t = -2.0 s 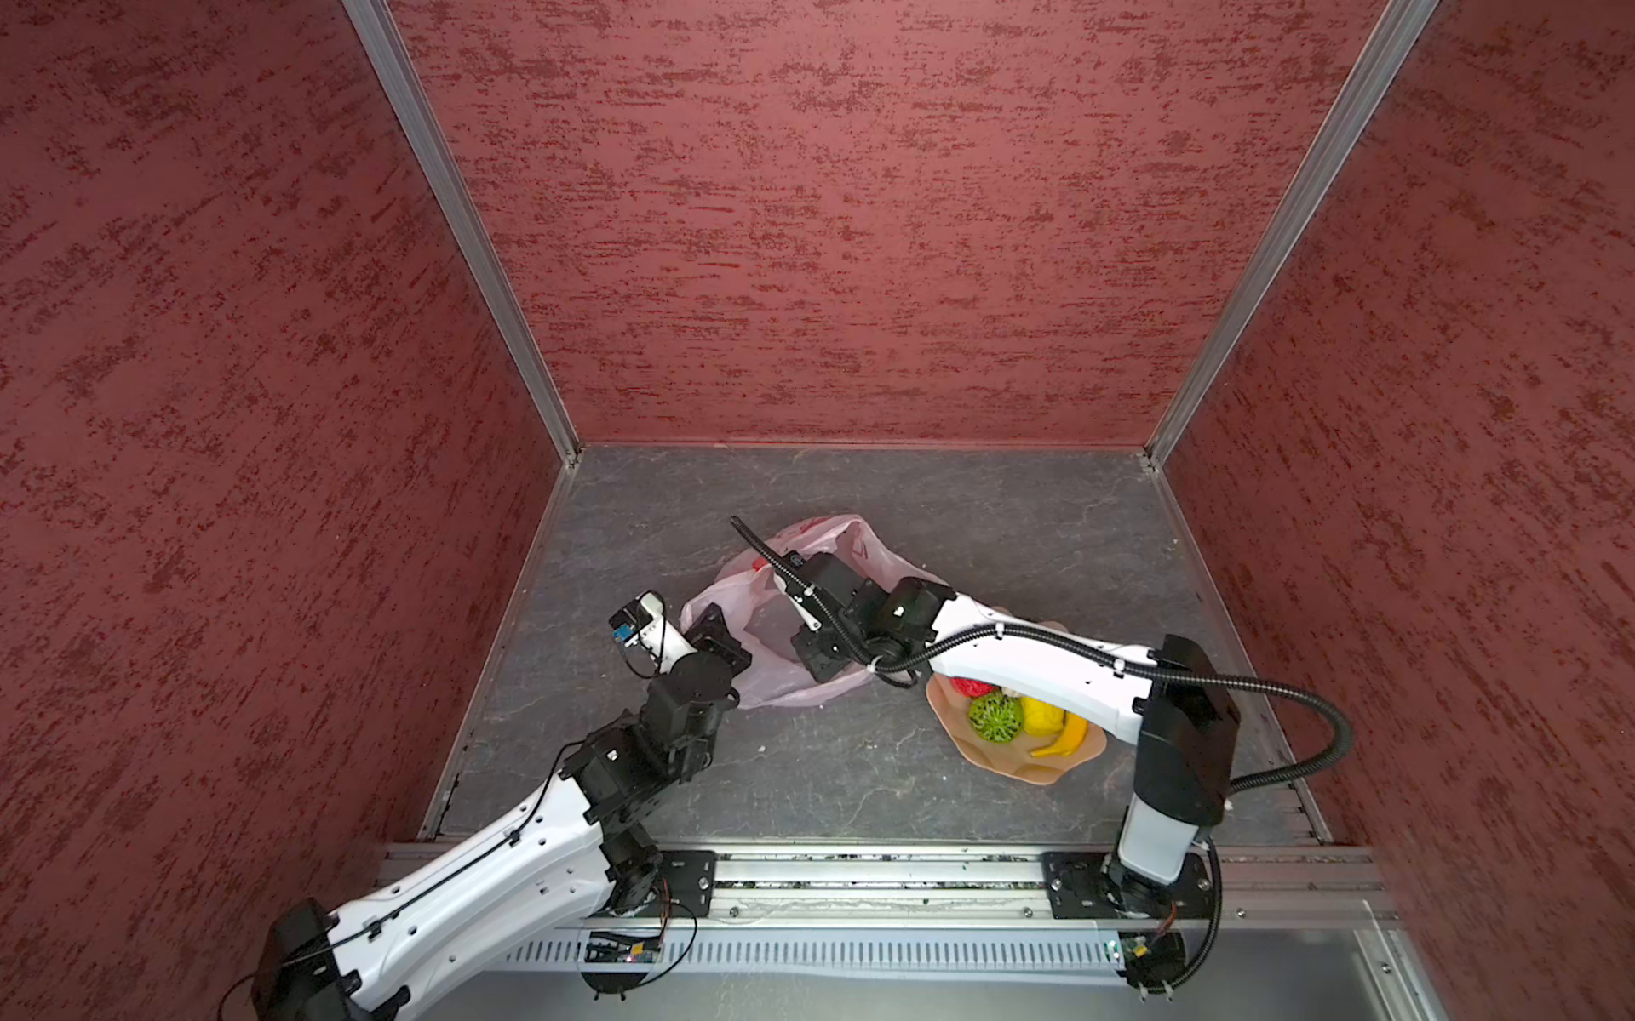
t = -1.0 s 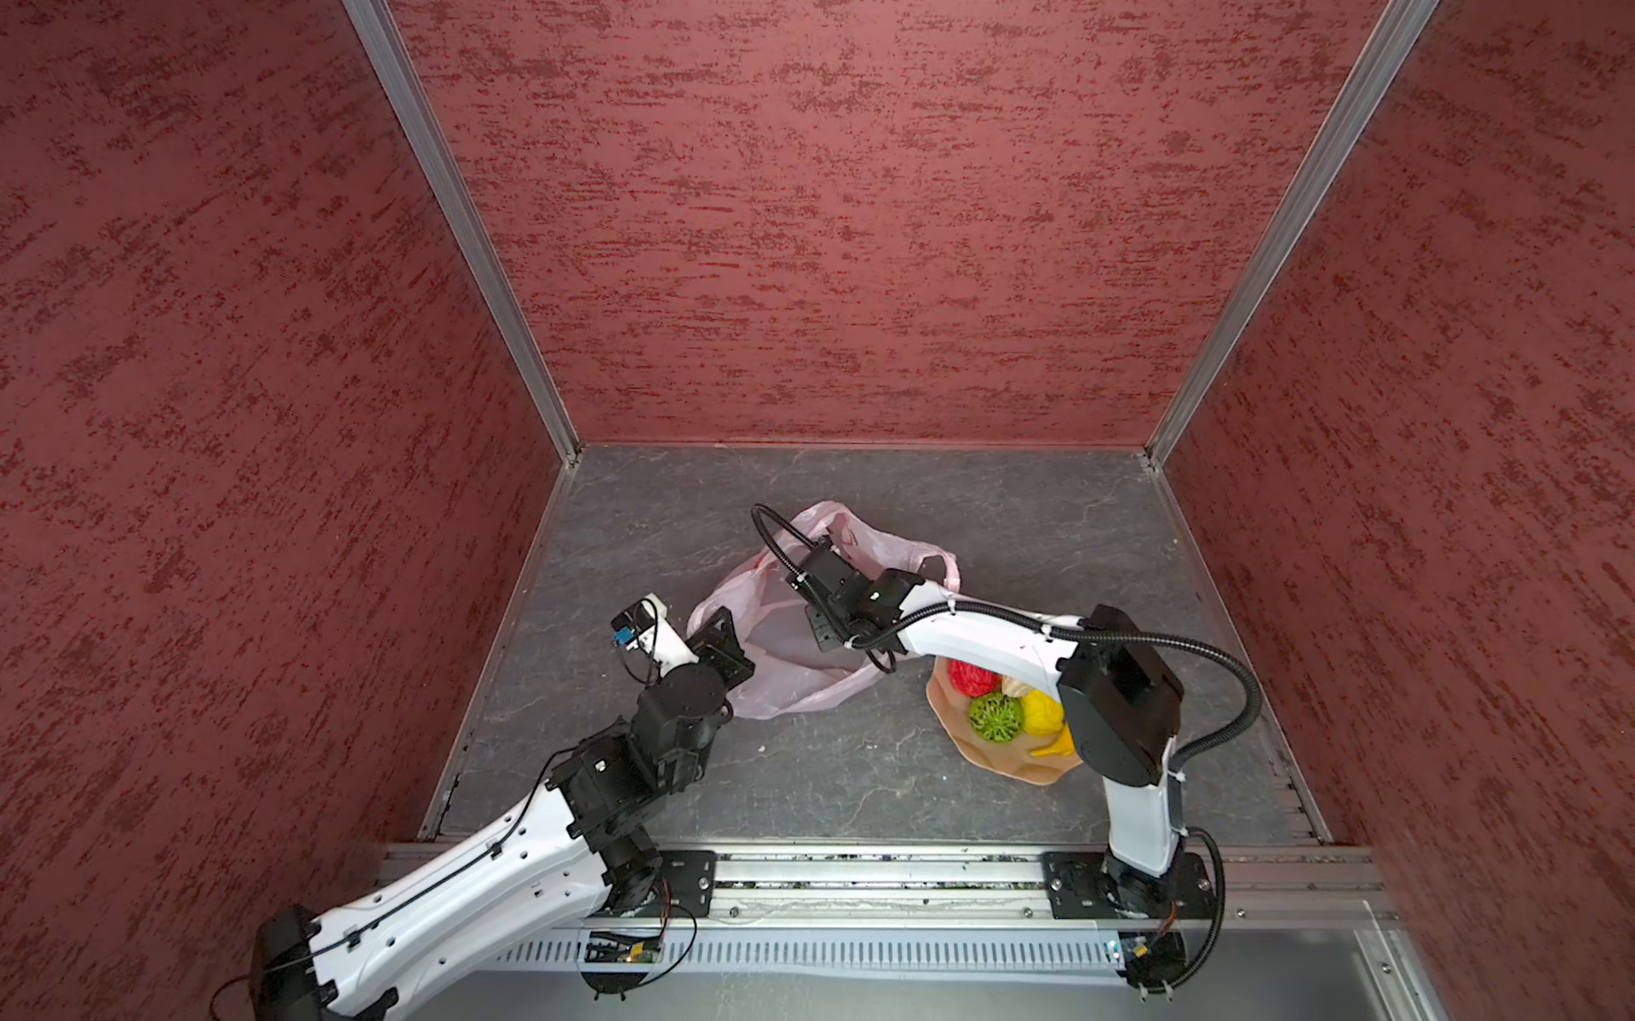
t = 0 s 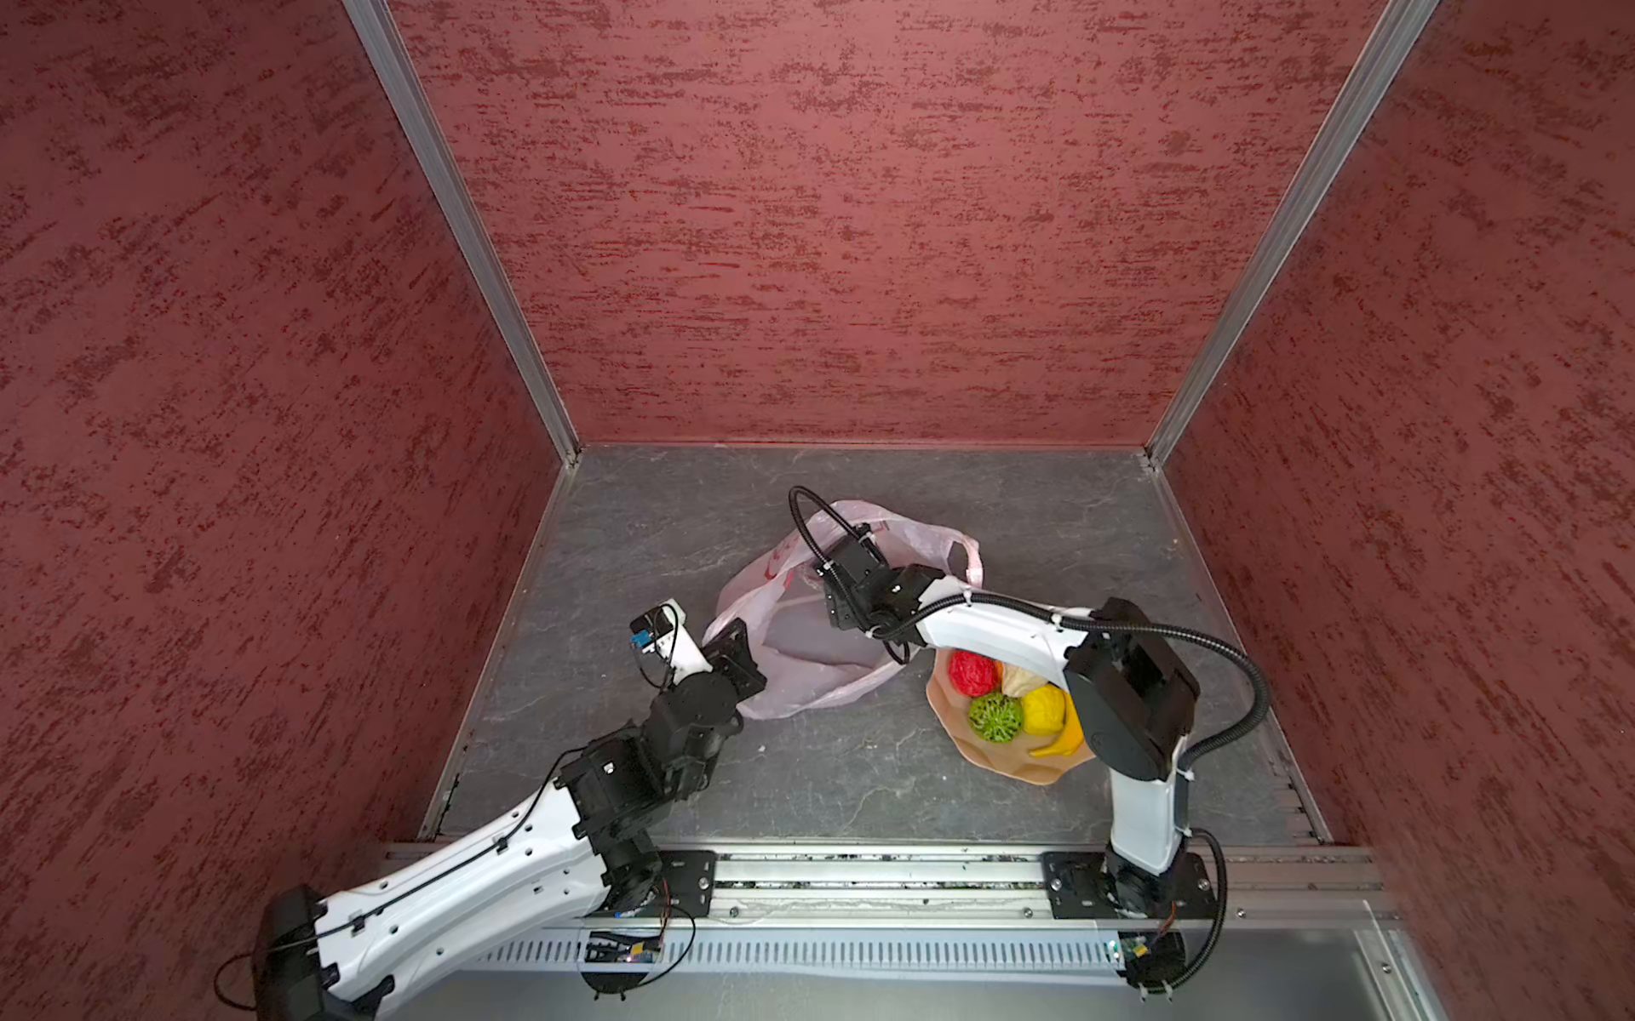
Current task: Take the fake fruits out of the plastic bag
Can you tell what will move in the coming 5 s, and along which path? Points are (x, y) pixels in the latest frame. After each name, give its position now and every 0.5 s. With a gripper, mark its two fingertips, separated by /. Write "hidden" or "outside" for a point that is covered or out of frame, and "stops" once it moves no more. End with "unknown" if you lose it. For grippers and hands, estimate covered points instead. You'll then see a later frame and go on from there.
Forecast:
pink plastic bag: (835, 607) (835, 609) (835, 609) (835, 606) (835, 602) (835, 599) (828, 588) (822, 585) (813, 584) (818, 578) (823, 574)
robot's left gripper: (742, 624)/(743, 623) (744, 623)/(746, 623) (750, 625)/(751, 625) (752, 625)/(753, 624) (756, 626)/(757, 626) (754, 633)/(755, 633) (751, 632)/(752, 631) (743, 627)/(744, 626) (717, 613)/(718, 613) (713, 590)/(715, 589) (719, 576)/(721, 575)
robot's right gripper: (842, 593)/(889, 583) (849, 593)/(898, 585) (849, 595)/(892, 588) (848, 593)/(892, 586) (845, 584)/(886, 580) (850, 586)/(881, 583) (831, 572)/(862, 569) (810, 582)/(840, 577) (793, 604)/(824, 594) (803, 576)/(837, 563) (992, 512)/(1032, 511)

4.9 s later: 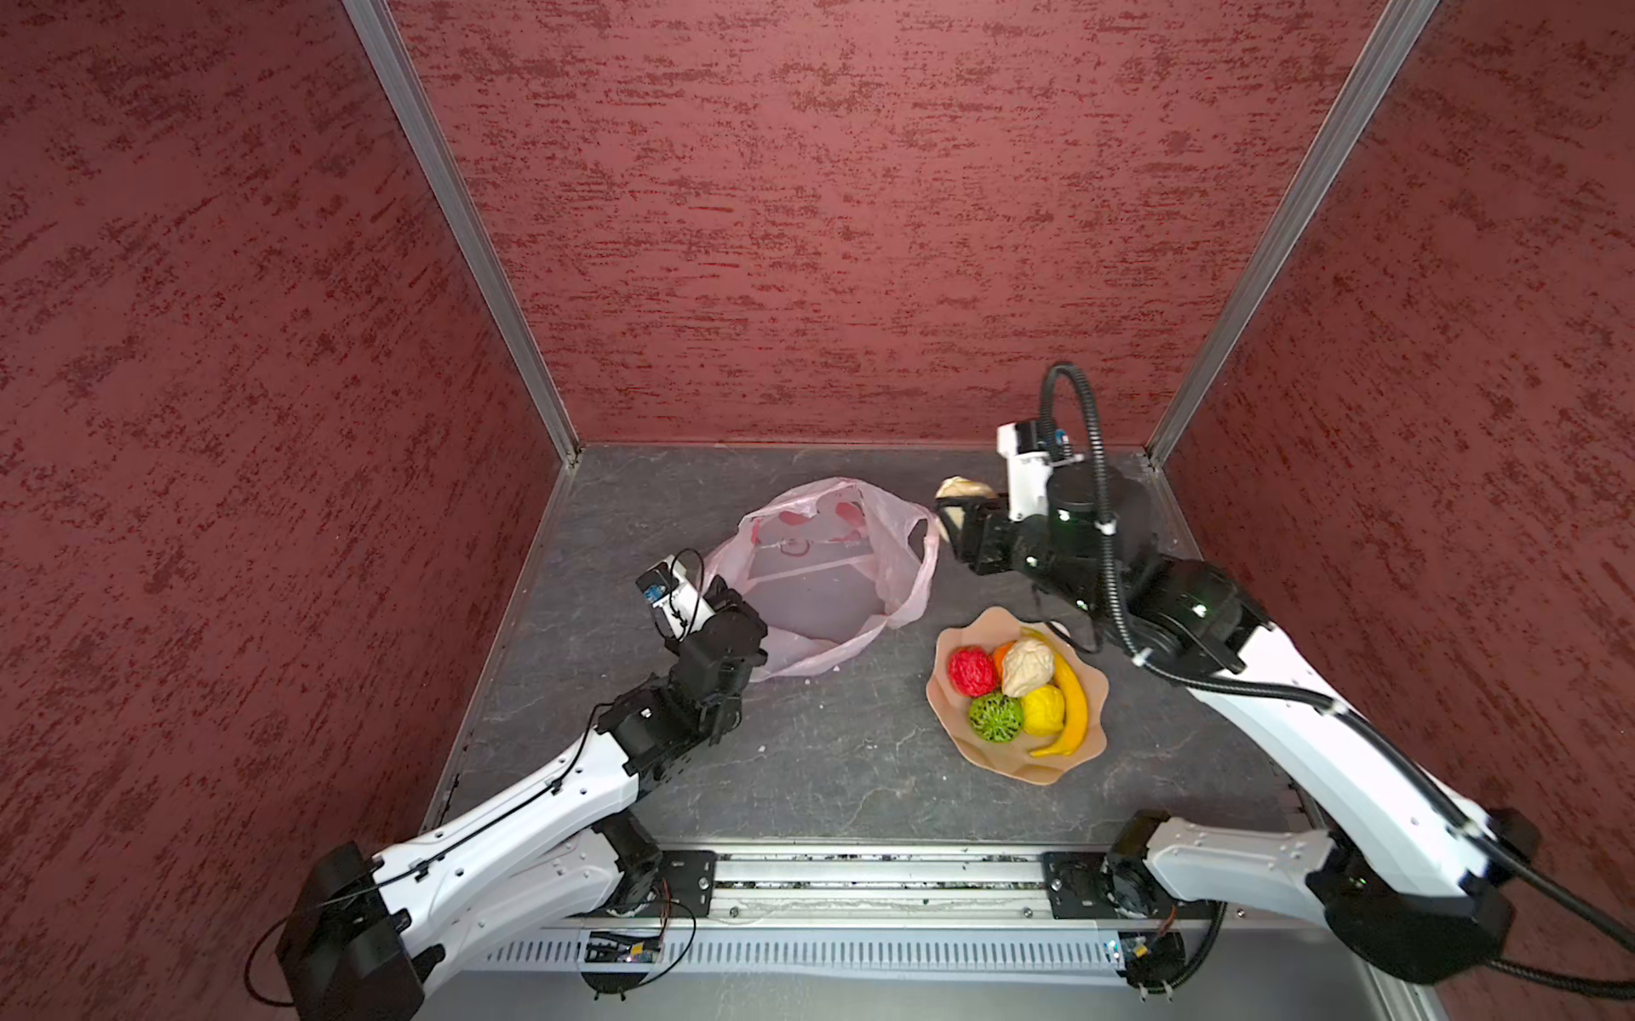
beige round fruit: (966, 500) (1034, 566) hidden hidden hidden hidden hidden (1065, 656) stops
robot's right gripper: (937, 506)/(976, 501) (1021, 572)/(1059, 575) (1055, 598)/(1093, 609) (1063, 633)/(1101, 646) (1061, 642)/(1098, 655) (1051, 641)/(1087, 654) stops

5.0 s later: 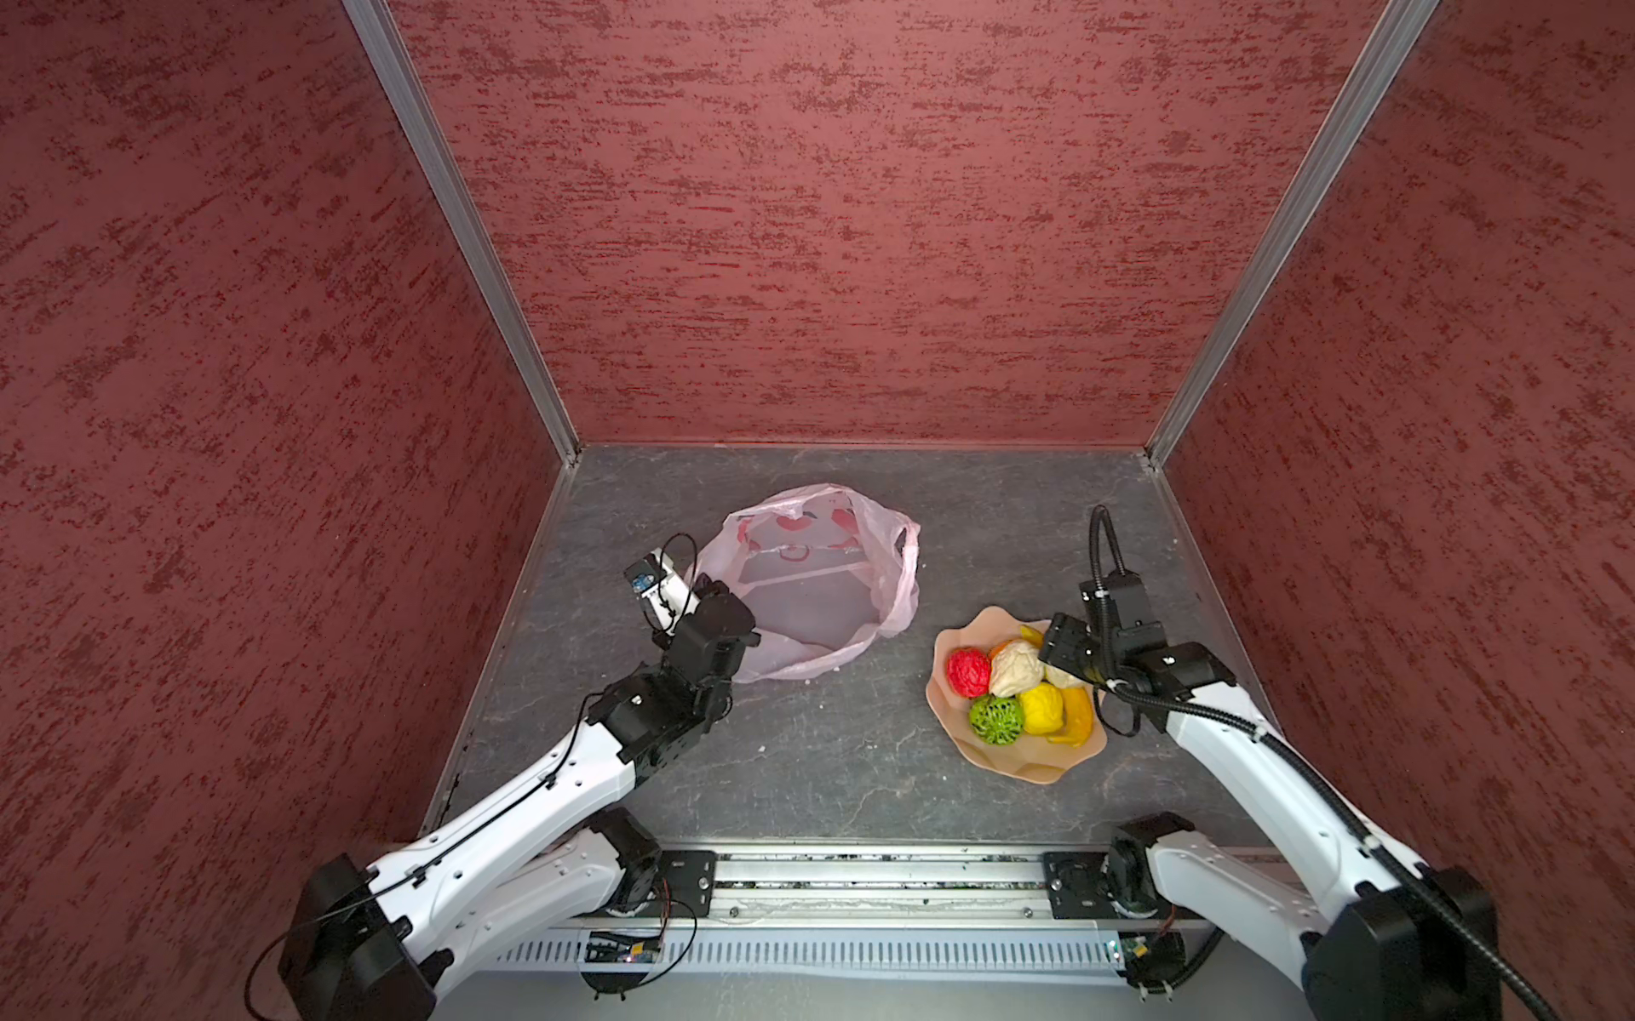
pink plastic bag: (807, 579) (804, 576) (805, 567) (829, 545) (853, 529) stops
robot's left gripper: (706, 578)/(707, 577) (707, 576)/(708, 575) (713, 569)/(714, 568) (739, 531)/(741, 531) (784, 484)/(785, 483) (755, 485)/(800, 464) (710, 483)/(773, 461) (589, 522)/(653, 486) (584, 566)/(646, 534) (595, 581)/(656, 559) (610, 577)/(671, 560)
robot's right gripper: (1046, 636)/(1092, 655) (1050, 627)/(1101, 648) (1055, 598)/(1109, 619) (1056, 591)/(1111, 610) (1063, 588)/(1119, 608) (1064, 574)/(1121, 596) (1058, 556)/(1121, 579) (1112, 518)/(1176, 547) (1118, 546)/(1178, 576) stops

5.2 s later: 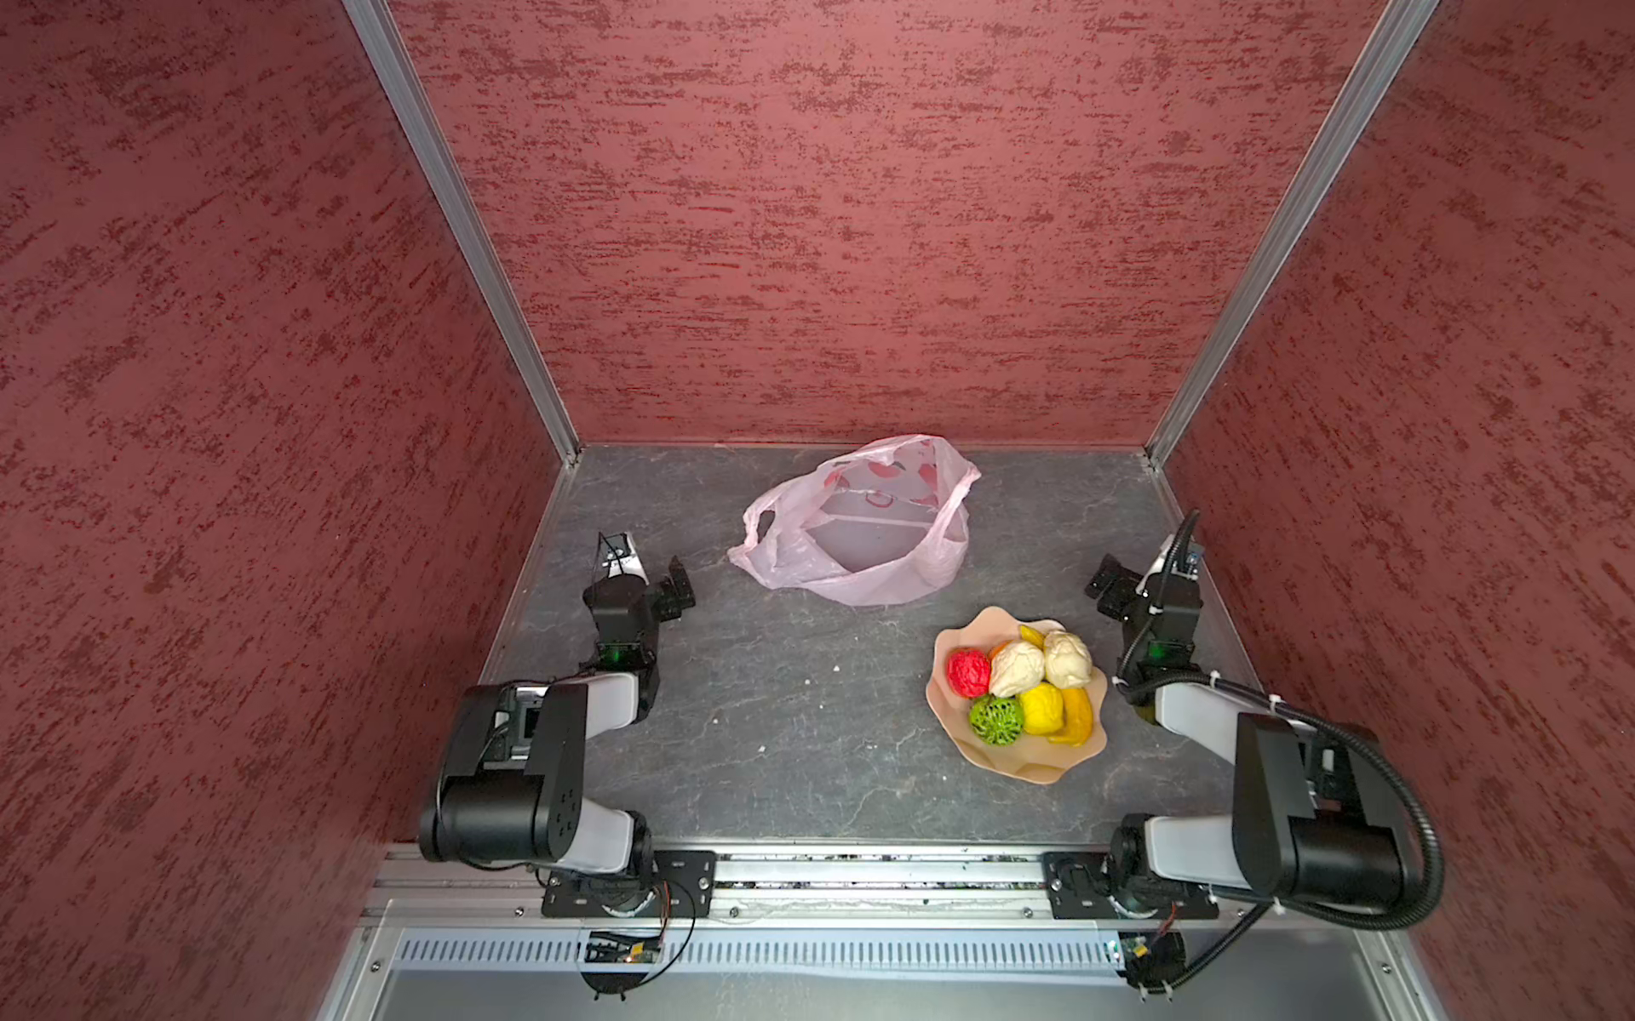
robot's right gripper: (1109, 557)/(1169, 583) (1103, 557)/(1162, 580) (1085, 554)/(1144, 568) (1067, 558)/(1125, 564) (1060, 566)/(1117, 568) (1057, 570)/(1114, 571) (1057, 569)/(1115, 570) (1057, 569)/(1115, 570) (1057, 569)/(1115, 570) (1057, 569)/(1115, 570) (1069, 555)/(1129, 560)

